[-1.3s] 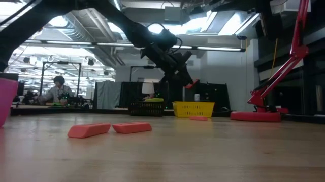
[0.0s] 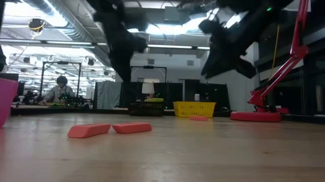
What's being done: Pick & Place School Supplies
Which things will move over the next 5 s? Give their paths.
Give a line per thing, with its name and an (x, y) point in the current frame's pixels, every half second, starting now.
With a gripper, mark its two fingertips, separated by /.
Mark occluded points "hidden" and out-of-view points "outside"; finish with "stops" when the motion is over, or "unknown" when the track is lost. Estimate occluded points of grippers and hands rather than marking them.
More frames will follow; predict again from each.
pink eraser: (199, 118) (199, 118) (199, 118) (199, 118) (192, 100) (194, 89) (192, 97) hidden hidden hidden hidden
robot's left gripper: (128, 83)/(129, 81) (119, 60)/(122, 56) (119, 57)/(122, 53) (117, 56)/(120, 52) (112, 56)/(115, 51) (110, 52)/(115, 49) (139, 77)/(147, 72) (144, 103)/(154, 96) (138, 114)/(149, 105) (130, 139)/(142, 135) (133, 137)/(133, 137)
robot's right gripper: (202, 72)/(206, 75) (197, 100)/(205, 101) (198, 114)/(207, 115) (200, 119)/(206, 119) (194, 98)/(197, 98) (196, 86)/(198, 86) (192, 95)/(196, 95) (188, 98)/(193, 98) (188, 98)/(193, 98) (186, 97)/(191, 98) (181, 76)/(186, 79)

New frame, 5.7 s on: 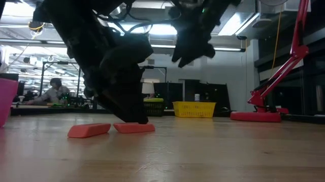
pink eraser: (134, 128) (131, 128) (131, 128) (129, 128) (123, 127) (145, 90) (157, 79) (177, 79) (191, 84) hidden hidden
robot's left gripper: (125, 135)/(133, 137) (136, 104)/(143, 101) (138, 129)/(148, 128) (127, 145)/(133, 146) (136, 127)/(140, 127) (150, 88)/(153, 88) (162, 76)/(165, 75) (184, 76)/(186, 75) (193, 83)/(196, 81) (191, 84)/(197, 81) (122, 91)/(119, 83)
robot's right gripper: (173, 59)/(179, 64) (178, 22)/(184, 30) (179, 17)/(184, 26) (178, 14)/(183, 24) (175, 11)/(180, 21) (192, 24)/(197, 30) (218, 14)/(223, 19) (220, 10)/(226, 16) (220, 10)/(226, 16) (218, 8)/(225, 14) (215, 1)/(222, 8)

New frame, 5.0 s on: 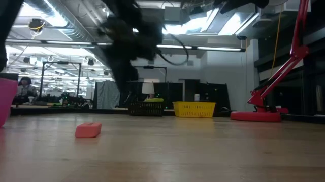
robot's left gripper: (122, 91)/(119, 83) (104, 86)/(96, 78) (98, 106)/(92, 92) (87, 128)/(82, 115) (88, 127)/(83, 115) (89, 126)/(87, 120) (97, 116)/(97, 116) (94, 124)/(91, 111) (84, 128)/(77, 111) (90, 137)/(84, 120) (82, 140)/(76, 126)
robot's right gripper: (215, 1)/(222, 8) outside outside outside outside outside outside outside outside stops

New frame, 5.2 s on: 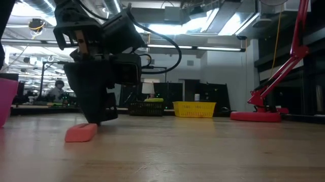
pink eraser: (81, 133) (77, 134) (75, 134) (75, 134) (75, 134) (75, 134) (76, 133) (77, 132) (76, 133) stops
robot's left gripper: (79, 138)/(75, 128) (70, 129)/(70, 129) (127, 81)/(125, 75) (83, 44)/(80, 39) (67, 44)/(64, 40) (57, 46)/(55, 45) (56, 45)/(56, 44) (58, 43)/(58, 43) (60, 43)/(60, 42) (55, 41)/(55, 41) (56, 42)/(56, 42)
robot's right gripper: outside outside outside outside/(159, 4) (94, 35)/(99, 53) (61, 81)/(68, 96) (71, 112)/(80, 122) (102, 136)/(110, 142) (107, 136)/(116, 141) (78, 99)/(87, 107) (66, 88)/(77, 100)

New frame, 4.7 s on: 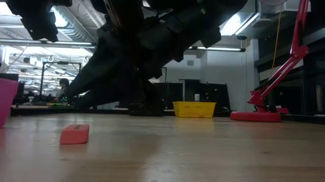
pink eraser: (75, 134) (75, 134) (78, 133) (83, 130) (75, 134) stops
robot's left gripper: (55, 41)/(55, 41) (56, 42)/(56, 42) (56, 43)/(56, 43) (57, 44)/(57, 43) (59, 44)/(59, 44) (59, 44)/(59, 44) (59, 46)/(59, 46) (61, 46)/(61, 46) (61, 46)/(61, 46) (59, 52)/(59, 52) (65, 42)/(64, 42)
robot's right gripper: (67, 88)/(77, 99) (71, 95)/(81, 106) (62, 112)/(73, 123) (92, 133)/(103, 141) (110, 131)/(119, 137) (84, 108)/(94, 116) (68, 88)/(78, 100) (77, 103)/(88, 114) (92, 101)/(102, 113) (68, 84)/(77, 100) (73, 110)/(83, 123)

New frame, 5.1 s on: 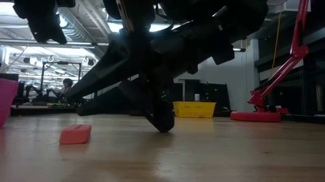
pink eraser: (75, 134) (75, 134) (75, 134) (75, 134) (85, 134) (127, 131) (143, 127) (159, 123) (167, 122) stops
robot's left gripper: (64, 43)/(64, 43) (70, 47)/(70, 46) (34, 105)/(29, 100) (71, 114)/(70, 106) (39, 145)/(36, 136) (131, 136)/(133, 133) (182, 97)/(183, 96) (146, 106)/(150, 102) (158, 102)/(168, 95) (163, 124)/(175, 118) (166, 134)/(168, 134)
robot's right gripper: (73, 113)/(83, 126) (103, 150)/(112, 156) (253, 157)/(252, 157) outside outside (196, 10)/(202, 25) (219, 23)/(226, 36) (209, 38)/(216, 47) (233, 43)/(240, 52) (235, 43)/(241, 52) (248, 31)/(254, 42)

